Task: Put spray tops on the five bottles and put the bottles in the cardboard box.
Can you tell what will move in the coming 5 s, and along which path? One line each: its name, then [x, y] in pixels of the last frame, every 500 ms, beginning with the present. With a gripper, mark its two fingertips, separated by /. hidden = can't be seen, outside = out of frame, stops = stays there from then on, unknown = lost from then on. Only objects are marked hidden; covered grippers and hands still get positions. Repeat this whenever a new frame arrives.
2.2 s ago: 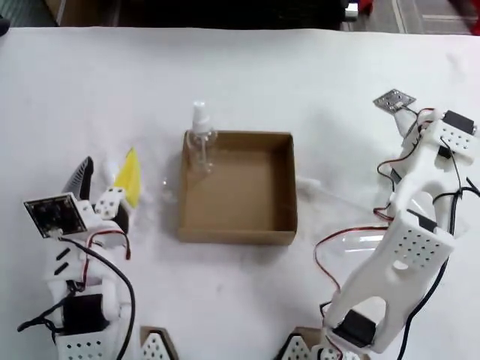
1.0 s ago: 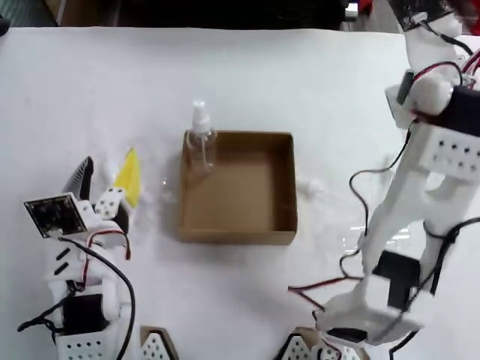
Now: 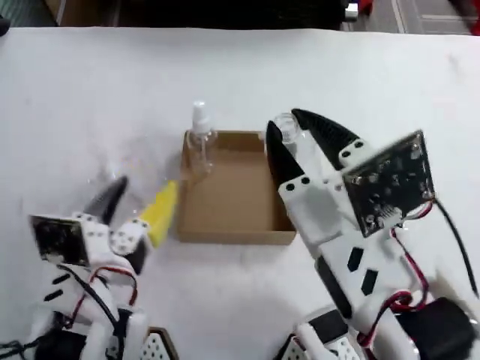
clear plastic bottle: [301, 148] [281, 158] [252, 164] [249, 173] [250, 171] [259, 147] [252, 142] [246, 138] [246, 140] [246, 144] [244, 146]
left gripper: [125, 176]/[175, 181] [199, 202]/[240, 228] [221, 201]/[255, 231] [201, 186]/[239, 207] [191, 181]/[231, 197] [143, 168]/[187, 173] [127, 165]/[171, 167] [115, 162]/[158, 162] stops
right gripper: [270, 121]/[293, 110] [253, 133]/[273, 124] [227, 145]/[245, 134] [228, 156]/[245, 146] [229, 157]/[246, 146] [241, 124]/[260, 117] [238, 113]/[255, 109] [235, 105]/[251, 103] [236, 108]/[252, 106] [237, 112]/[252, 110] [236, 116]/[251, 114]

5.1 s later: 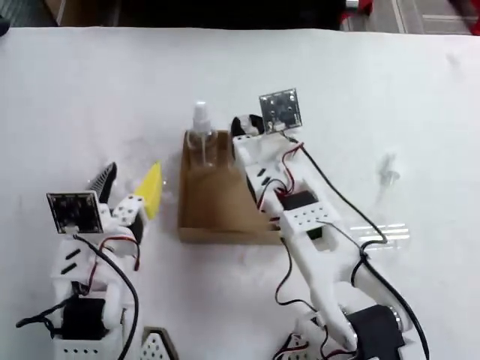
right gripper: [235, 117]/[251, 115] [229, 119]/[244, 116] [227, 120]/[243, 116] [227, 120]/[243, 116] [227, 120]/[243, 116] [227, 120]/[243, 116] [227, 120]/[243, 116] [228, 121]/[250, 117] [230, 122]/[262, 117] [225, 127]/[261, 120] [222, 121]/[259, 115]

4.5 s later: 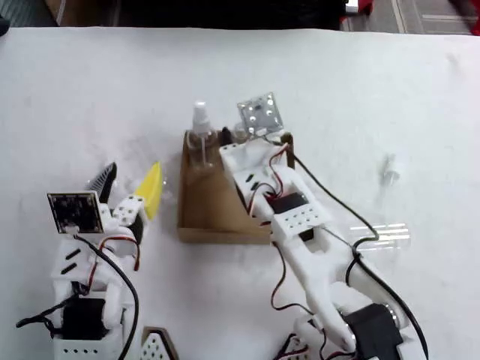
white spray top with tube: [387, 175] [387, 175] hidden hidden [387, 175] hidden hidden hidden hidden hidden [374, 79]
right gripper: [225, 127]/[261, 120] [222, 121]/[259, 115] [291, 116]/[328, 112] [403, 114]/[439, 115] [426, 132]/[459, 138] [399, 156]/[427, 165] [387, 163]/[402, 168] [385, 164]/[397, 168] [410, 118]/[423, 121] [410, 68]/[427, 70] [359, 58]/[382, 59]

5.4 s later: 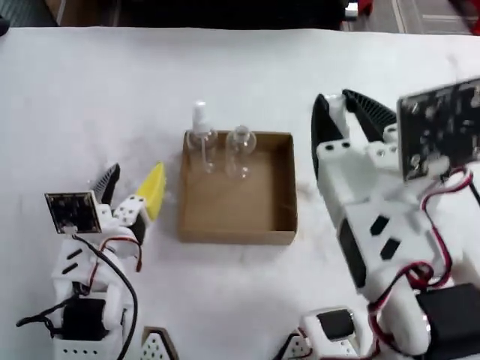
white spray top with tube: [338, 119] [307, 135] [269, 143] [232, 152] [215, 156] [211, 157] [207, 157] [203, 162] [209, 161] [209, 153] [197, 169]
left gripper: [117, 163]/[161, 162] [109, 169]/[156, 168] [150, 188]/[192, 199] [191, 206]/[227, 231] [202, 209]/[237, 238] [194, 201]/[230, 228] [185, 194]/[223, 219] [168, 177]/[207, 191] [160, 171]/[203, 179] [161, 171]/[203, 179] [170, 175]/[213, 183]
right gripper: [320, 94]/[343, 91] [290, 112]/[312, 105] [250, 124]/[269, 115] [210, 136]/[226, 125] [192, 141]/[207, 129] [188, 142]/[205, 130] [185, 142]/[202, 131] [183, 148]/[199, 137] [194, 148]/[210, 138] [194, 139]/[211, 128] [179, 157]/[194, 145]

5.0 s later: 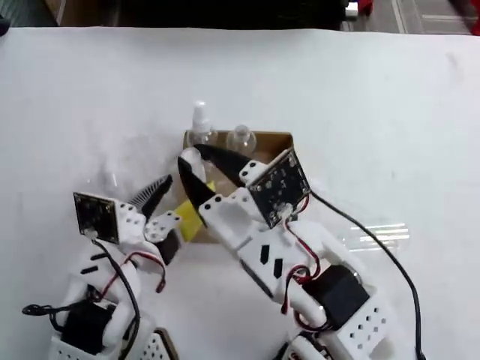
white spray top with tube: [197, 169] [206, 162] [241, 118] [259, 78] [262, 72] [258, 91] [256, 107] [248, 121] [247, 126] stops
left gripper: [170, 175]/[213, 183] [164, 173]/[208, 180] [152, 171]/[196, 175] [107, 166]/[152, 158] [98, 166]/[142, 156] stops
right gripper: [179, 157]/[194, 145] [190, 149]/[206, 138] [226, 101]/[244, 93] [248, 60]/[266, 55] [251, 53]/[269, 49] [249, 72]/[266, 68] [248, 89]/[264, 85] [239, 102]/[254, 99] [238, 104]/[263, 98] [234, 106]/[267, 97] [254, 119]/[281, 112]

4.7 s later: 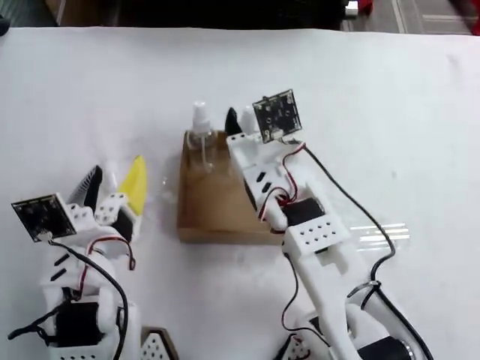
left gripper: [98, 165]/[141, 155] [100, 164]/[143, 155] [101, 164]/[144, 155] [103, 162]/[147, 154] [107, 158]/[149, 150] [107, 158]/[149, 150] [107, 157]/[149, 150] [108, 157]/[143, 151] [108, 157]/[125, 155] [108, 157]/[113, 157] [108, 157]/[113, 157]
right gripper: [231, 107]/[265, 97] [269, 127]/[292, 121] [306, 147]/[319, 145] [329, 157]/[335, 158] [329, 153]/[336, 154] [329, 153]/[336, 154] [329, 153]/[336, 154] [345, 154]/[352, 155] [363, 168]/[371, 169] [372, 196]/[381, 193] [364, 228]/[369, 209]

